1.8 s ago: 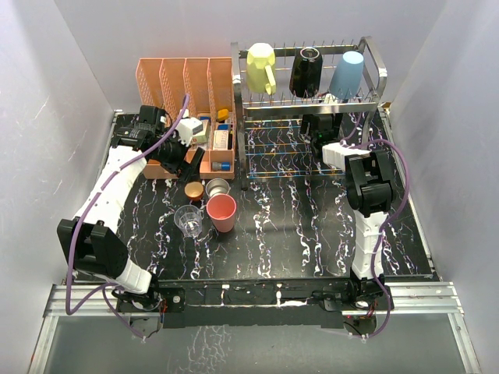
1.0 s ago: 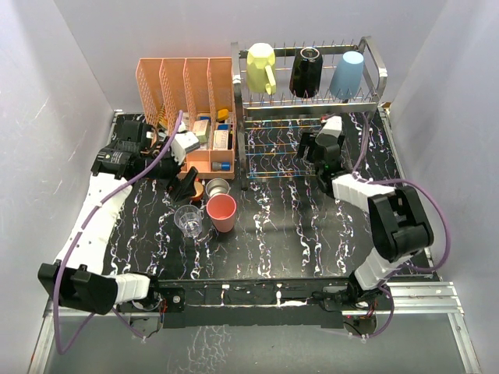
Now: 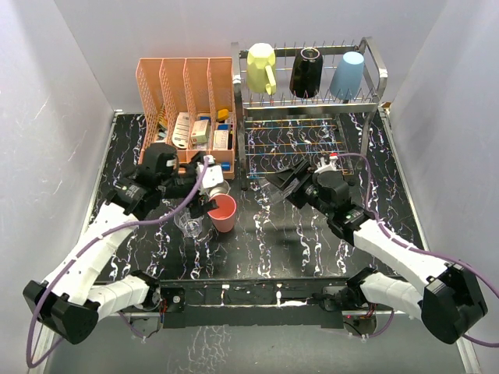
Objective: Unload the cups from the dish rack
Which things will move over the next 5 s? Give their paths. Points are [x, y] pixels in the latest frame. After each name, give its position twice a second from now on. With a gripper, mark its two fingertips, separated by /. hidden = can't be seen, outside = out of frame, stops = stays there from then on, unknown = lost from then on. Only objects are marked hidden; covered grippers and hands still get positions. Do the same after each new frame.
clear glass cup: [274, 189] [261, 190] [253, 194] [255, 191] [256, 189] [252, 197] [249, 203] stops
robot's left gripper: [213, 175]/[219, 206] [235, 171]/[243, 199] [245, 177]/[248, 183] [247, 179]/[247, 181] [249, 178]/[250, 179] [246, 189]/[246, 191] [243, 189]/[245, 195] [244, 159]/[255, 185] [194, 136]/[215, 154] [175, 142]/[199, 154] [175, 148]/[199, 159]
robot's right gripper: [268, 176]/[279, 189] [258, 177]/[258, 196] [249, 177]/[245, 197] [263, 179]/[260, 202] [297, 207]/[303, 228] [304, 203]/[318, 223] [307, 201]/[323, 220] [307, 190]/[326, 206] [305, 171]/[330, 181] [299, 130]/[328, 133] [297, 74]/[331, 76]

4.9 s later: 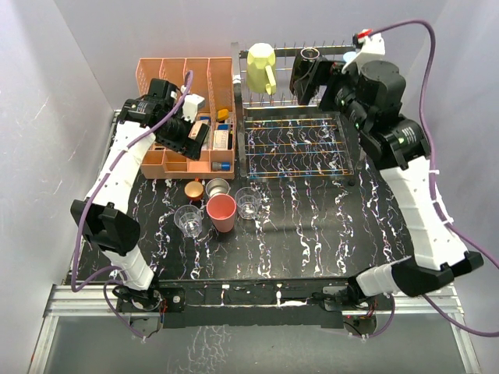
blue cup: [347, 76] [347, 76] [347, 76] [346, 73] [360, 73] [350, 113] [320, 173] [302, 195] [295, 205] [294, 200] [290, 191]
robot's left gripper: [175, 146]/[199, 158] [175, 150]/[199, 161] [178, 150]/[202, 161] [184, 149]/[207, 160] [197, 148]/[214, 165] [218, 158]/[229, 184] [243, 165]/[246, 199] [265, 183]/[259, 215] [276, 186]/[270, 212] [286, 191]/[285, 201] [286, 182]/[286, 183]
robot's right gripper: [296, 82]/[329, 84] [324, 58]/[359, 64] [337, 60]/[371, 68] [335, 67]/[359, 73] [353, 60]/[380, 70] [347, 103]/[368, 113] [315, 166]/[329, 177] [300, 183]/[308, 198] [293, 194]/[296, 211] [293, 188]/[290, 206] [296, 186]/[296, 209]

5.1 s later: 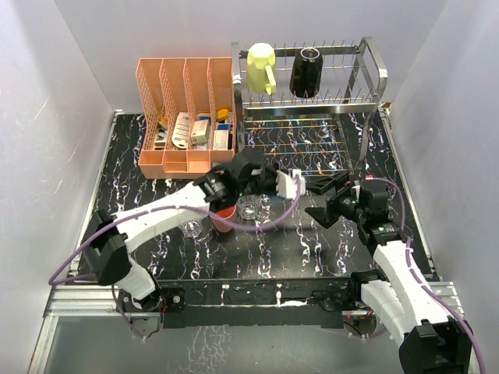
black mug: [306, 72] [306, 72] [306, 72] [306, 72] [306, 72] [306, 72] [307, 68] [307, 66] [307, 63] [309, 58] [320, 52]
robot's left gripper: [281, 174]/[281, 175] [273, 186]/[274, 188] [271, 175]/[274, 193] [258, 152]/[266, 183] [221, 153]/[236, 177] [220, 155]/[236, 179] [220, 158]/[235, 182] [222, 161]/[236, 185] [223, 164]/[236, 189] [222, 163]/[235, 188] [221, 139]/[237, 168]
robot's right gripper: [302, 185]/[305, 208] [318, 193]/[333, 214] [327, 179]/[346, 199] [332, 135]/[355, 149] [324, 58]/[353, 64] [290, 68]/[321, 69] [296, 70]/[327, 71] [296, 69]/[325, 69] [295, 68]/[323, 67] [295, 59]/[324, 60] [303, 48]/[333, 51]

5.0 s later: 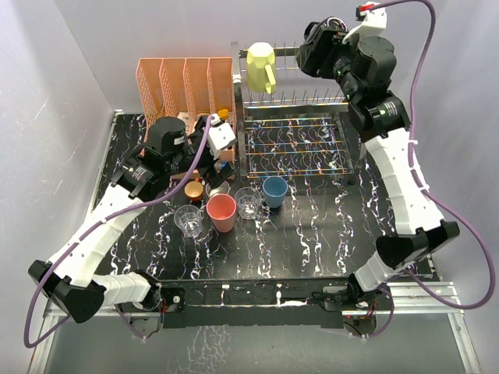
black mug: [320, 47] [317, 116] [291, 168] [274, 176] [267, 183] [262, 187] [261, 184] [260, 194] [260, 219] [260, 233] [259, 233]
robot's left gripper: [221, 140]/[237, 170] [231, 129]/[244, 162] [240, 159]/[248, 193] [246, 168]/[254, 197] [248, 171]/[254, 190] [250, 174]/[253, 185] [259, 166]/[261, 171] [261, 167]/[262, 171] [261, 212]/[261, 215] [263, 222]/[262, 225] [260, 224]/[260, 226]
robot's right gripper: [303, 46]/[333, 50] [303, 113]/[324, 118] [281, 163]/[291, 177] [263, 174]/[269, 192] [251, 181]/[254, 200] [247, 179]/[247, 199] [264, 171]/[263, 191] [308, 162]/[317, 180] [322, 142]/[340, 158] [328, 135]/[348, 150] [331, 119]/[352, 134]

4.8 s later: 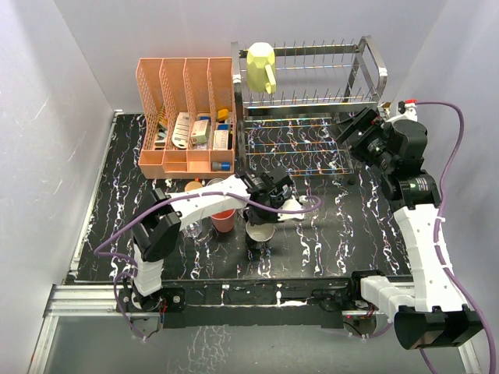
yellow mug: [261, 69] [261, 69] [261, 69] [261, 68] [261, 67] [263, 65] [271, 62] [277, 59] [284, 55] [288, 68] [287, 114]
robot's left gripper: [260, 222]/[260, 225] [263, 218]/[265, 234] [248, 183]/[252, 209] [232, 170]/[241, 194] [233, 173]/[242, 194] [233, 171]/[242, 193] [232, 160]/[243, 182] [227, 130]/[244, 154] [225, 85]/[245, 113] [234, 68]/[252, 98] [272, 95]/[279, 126]
robot's right gripper: [330, 126]/[350, 142] [332, 111]/[353, 125] [286, 72]/[310, 79] [261, 78]/[291, 77] [265, 79]/[286, 76] [265, 77]/[270, 76] [270, 74]/[275, 73] [285, 67]/[290, 67] [286, 62]/[290, 62] [297, 81]/[301, 81] [296, 135]/[298, 137]

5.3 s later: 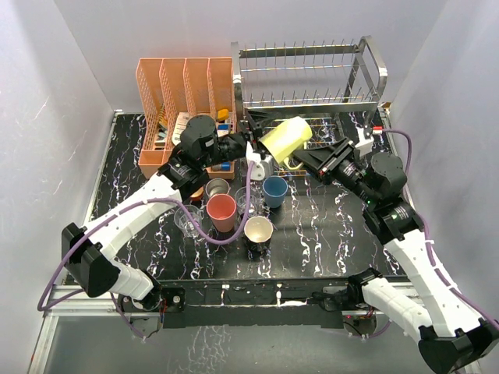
yellow mug: [287, 141] [294, 159] [292, 182] [288, 198] [288, 220] [288, 224] [288, 221] stops
robot's left gripper: [281, 115]/[283, 135] [290, 138]/[290, 143] [298, 166]/[298, 169] [306, 179]/[305, 182] [292, 213]/[291, 216] [292, 213]/[290, 216] [296, 207]/[292, 217] [303, 179]/[295, 207] [202, 122]/[219, 150] [134, 168]/[162, 171] [143, 189]/[168, 185]
robot's right gripper: [294, 152]/[295, 154] [291, 169]/[291, 173] [303, 183]/[316, 199] [333, 200]/[355, 219] [348, 194]/[370, 216] [360, 196]/[383, 220] [361, 196]/[383, 220] [361, 196]/[383, 219] [350, 184]/[372, 206] [353, 171]/[378, 189] [351, 187]/[377, 203]

